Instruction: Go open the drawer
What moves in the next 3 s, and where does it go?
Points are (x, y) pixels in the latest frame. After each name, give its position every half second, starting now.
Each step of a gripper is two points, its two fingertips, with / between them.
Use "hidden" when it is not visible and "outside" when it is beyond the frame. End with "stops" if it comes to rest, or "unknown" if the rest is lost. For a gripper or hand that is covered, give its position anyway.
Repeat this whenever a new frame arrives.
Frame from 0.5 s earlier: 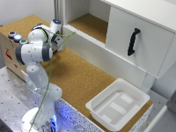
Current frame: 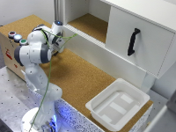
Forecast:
wooden drawer with black handle: (39, 48) (42, 51) (45, 53) (47, 55) (49, 57) (51, 58) (53, 60)
gripper: (54, 50)/(52, 48) (57, 52)/(55, 50) (60, 54)/(58, 52) (63, 56)/(61, 54) (66, 57)/(64, 56) (68, 59)/(66, 57) (70, 61)/(69, 59)

